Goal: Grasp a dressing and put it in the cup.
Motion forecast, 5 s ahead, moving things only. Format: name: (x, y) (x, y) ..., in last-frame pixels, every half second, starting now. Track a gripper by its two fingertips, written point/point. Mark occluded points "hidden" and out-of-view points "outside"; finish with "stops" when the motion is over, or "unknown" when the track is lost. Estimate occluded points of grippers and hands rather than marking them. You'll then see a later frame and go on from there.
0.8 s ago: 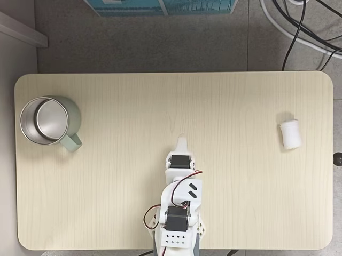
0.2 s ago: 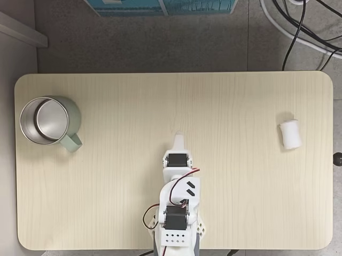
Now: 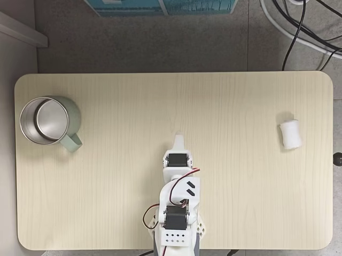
white rolled dressing: (291, 134) (291, 134) (291, 134) (291, 134) (291, 134) (271, 136) (246, 138) (221, 140) (123, 142) (85, 134) (61, 124)
white robot gripper: (179, 132)/(179, 135) (196, 140)/(195, 143) (295, 139)/(278, 150) (324, 134)/(302, 148) (306, 127)/(287, 141) (280, 129)/(266, 141) (251, 132)/(243, 143) (223, 135)/(220, 145) (118, 138)/(124, 145) (79, 131)/(88, 137) (56, 122)/(66, 128)

